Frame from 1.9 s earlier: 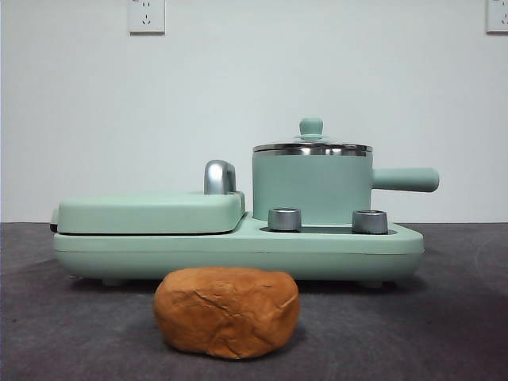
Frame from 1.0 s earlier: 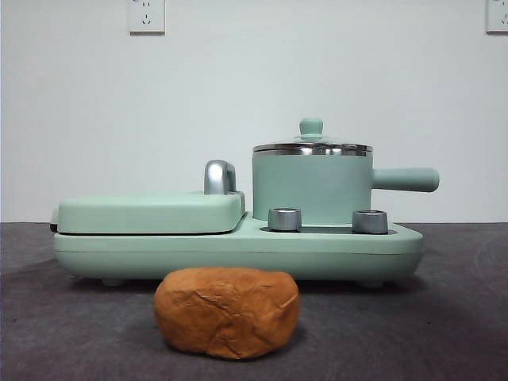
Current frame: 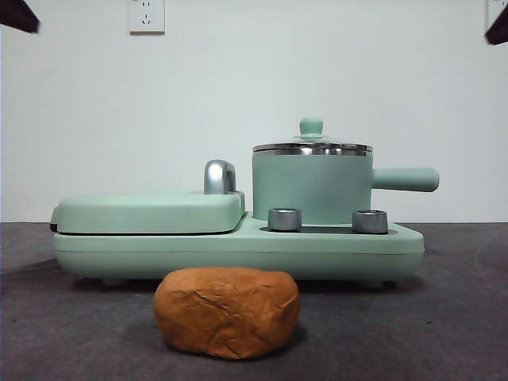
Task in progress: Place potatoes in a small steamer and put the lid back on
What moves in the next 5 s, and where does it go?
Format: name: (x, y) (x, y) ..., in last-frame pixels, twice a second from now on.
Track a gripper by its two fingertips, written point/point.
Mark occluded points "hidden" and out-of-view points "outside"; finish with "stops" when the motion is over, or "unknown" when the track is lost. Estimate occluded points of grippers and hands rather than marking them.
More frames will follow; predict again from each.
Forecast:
left gripper: (39, 26)/(36, 31) (94, 47)/(90, 52) (120, 42)/(104, 49) (163, 11)/(143, 20) (223, 32)/(200, 43) (276, 57)/(253, 67) (316, 85)/(293, 93) (327, 112)/(305, 118) (327, 126)/(304, 131) (324, 129)/(306, 133) (324, 129)/(307, 133)
right gripper: (486, 36)/(490, 43) (441, 57)/(446, 63) (427, 63)/(450, 67) stops

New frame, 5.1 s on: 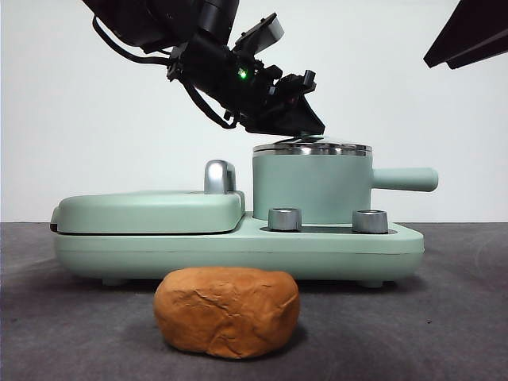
brown potato: (227, 313) (227, 313) (227, 313) (227, 313) (227, 313) (227, 313) (227, 313) (243, 317) (244, 317) (244, 317) (285, 201)
glass lid with green knob: (312, 140) (303, 98) (262, 70) (200, 57) (134, 45) (96, 35) (90, 32) stops
left gripper: (324, 129)/(307, 133) (314, 81)/(298, 86) (274, 50)/(254, 56) (214, 36)/(192, 38) (154, 23)/(129, 24) (121, 13)/(94, 13) (115, 10)/(87, 10) stops
right gripper: (425, 63)/(450, 67) (425, 63)/(450, 67) (415, 64)/(439, 70) (387, 69)/(410, 77) (326, 113)/(350, 119) (254, 202)/(282, 196) (227, 302)/(259, 281) (259, 313)/(277, 292) (224, 233)/(264, 225) (223, 301)/(258, 284) (262, 194)/(304, 186)

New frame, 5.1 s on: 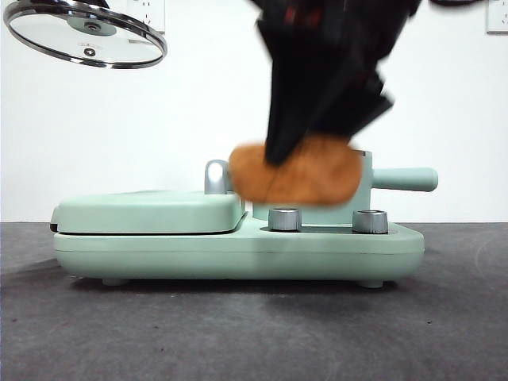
brown potato: (295, 171) (318, 106) (316, 117) hidden hidden hidden hidden hidden hidden hidden hidden
glass lid with green knob: (86, 33) (86, 33) (86, 33) (87, 34) (85, 37) (84, 40) (102, 41) (157, 53) (228, 75) (283, 98) (303, 118)
left gripper: (111, 10)/(83, 10) (111, 10)/(84, 10) (112, 10)/(84, 10) (112, 10)/(84, 10) (109, 14)/(82, 14) (107, 17)/(80, 18) (125, 19)/(98, 20) (178, 33)/(154, 35) (245, 57)/(224, 61) (295, 81)/(277, 86) (315, 103)/(297, 109)
right gripper: (272, 161)/(316, 157) (297, 97)/(332, 92) (299, 109)/(331, 107) (296, 155)/(320, 154) (294, 162)/(321, 164) (296, 107)/(330, 115) (335, 51)/(373, 65) (398, 33)/(441, 48) (444, 19)/(491, 33) (462, 20)/(506, 33) (468, 25)/(506, 39)

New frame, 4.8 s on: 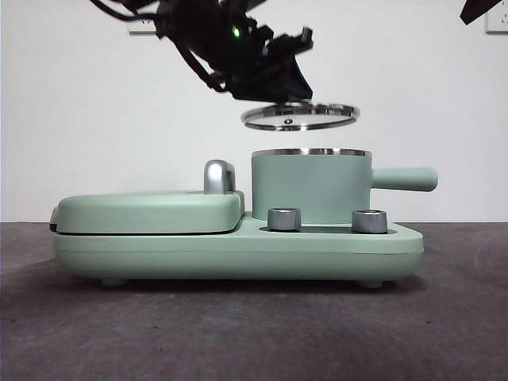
glass lid with green knob: (300, 111) (307, 127) (313, 134) (314, 136) (316, 136) (316, 136) (313, 138) stops
left gripper: (312, 95)/(294, 102) (318, 113)/(301, 118) (325, 123)/(307, 128) (326, 126)/(309, 131) (328, 126)/(310, 130) (327, 126)/(310, 130) (325, 128)/(305, 132) (310, 102)/(285, 110) (248, 59)/(215, 76) (154, 64)/(118, 85) (114, 68)/(78, 90)
right gripper: (465, 22)/(506, 36) (472, 29)/(506, 42) (474, 31)/(506, 44) (475, 32)/(506, 46) (477, 34)/(506, 47) (479, 37)/(506, 51) (479, 37)/(506, 51) (479, 37)/(506, 51) (469, 45)/(506, 59) (449, 69)/(497, 82) (445, 77)/(493, 90)

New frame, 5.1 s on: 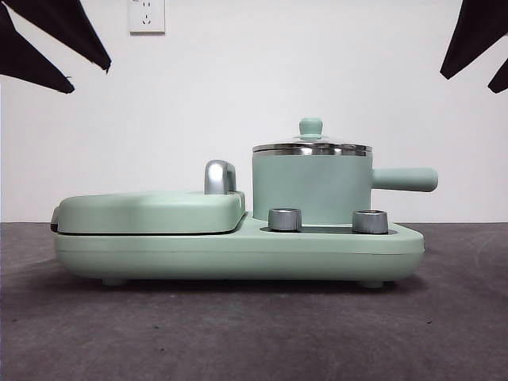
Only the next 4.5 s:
left gripper: (109, 67)/(72, 90) (92, 73)/(87, 79) (67, 60)/(63, 67) outside outside outside outside outside outside outside
right gripper: (445, 77)/(493, 90) (465, 81)/(475, 84) (465, 81)/(475, 84) (465, 81)/(475, 84) (465, 81)/(475, 84) (465, 81)/(475, 84) outside outside outside outside

